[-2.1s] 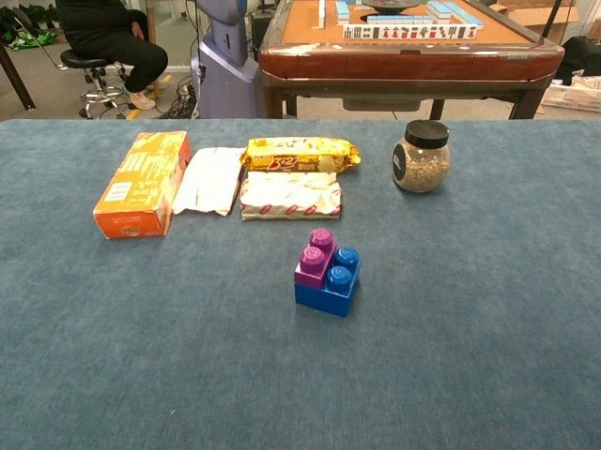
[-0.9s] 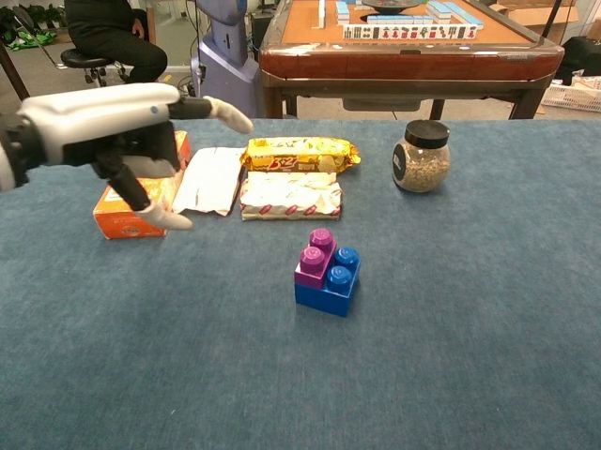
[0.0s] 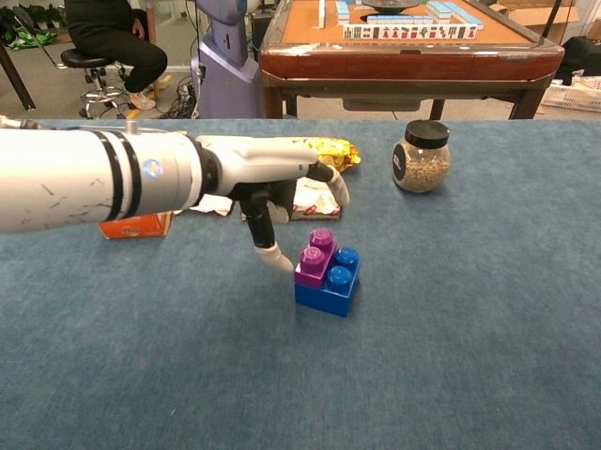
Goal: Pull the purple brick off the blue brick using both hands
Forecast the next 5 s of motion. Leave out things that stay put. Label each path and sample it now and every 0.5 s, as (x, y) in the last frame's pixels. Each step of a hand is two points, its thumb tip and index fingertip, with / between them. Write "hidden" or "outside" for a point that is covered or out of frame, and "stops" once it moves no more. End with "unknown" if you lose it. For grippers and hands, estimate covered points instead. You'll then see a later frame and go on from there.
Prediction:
purple brick: (316, 260) (316, 260) (316, 260) (316, 261) (316, 266) (308, 269) (288, 264) (264, 239) (248, 205) (243, 180) (243, 166)
blue brick: (328, 280) (328, 280) (328, 280) (328, 281) (328, 287) (320, 289) (300, 283) (281, 259) (271, 225) (268, 199) (270, 183)
left robot hand: (292, 269)/(346, 203) (304, 279)/(355, 218) (295, 285)/(338, 230) (294, 288)/(330, 240) (295, 292)/(325, 243) (289, 297)/(317, 245) (270, 291)/(294, 238) (251, 269)/(265, 213) (240, 236)/(241, 178) (237, 213)/(230, 155) (240, 201)/(228, 143)
right robot hand: outside outside outside outside outside outside outside outside outside (488, 168)/(453, 93) (388, 179)/(353, 96)

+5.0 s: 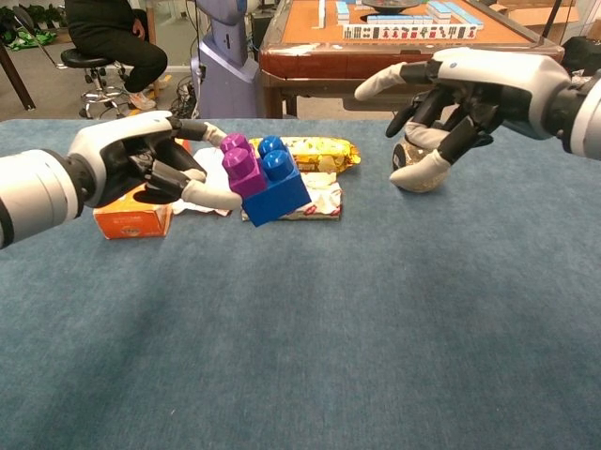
purple brick: (243, 167) (242, 162) (243, 158) (244, 157) (241, 160) (247, 161) (245, 161) (237, 162) (217, 194) (217, 275) (192, 288)
blue brick: (269, 184) (270, 178) (270, 175) (272, 174) (271, 176) (277, 181) (280, 186) (287, 197) (329, 205) (375, 217) (376, 233)
left robot hand: (240, 202)/(228, 143) (241, 197)/(228, 138) (241, 194)/(228, 135) (243, 194)/(229, 134) (241, 198)/(227, 137) (245, 197)/(231, 139) (244, 197)/(230, 139) (237, 197)/(222, 141) (214, 229)/(205, 171) (198, 304)/(219, 242) (150, 308)/(177, 214)
right robot hand: (392, 178)/(357, 96) (342, 184)/(315, 99) (314, 187)/(296, 103) (299, 197)/(285, 125) (289, 205)/(286, 147) (290, 211)/(288, 150) (295, 217)/(292, 155) (307, 225)/(302, 167) (351, 231)/(338, 173) (397, 238)/(376, 184) (451, 211)/(407, 112)

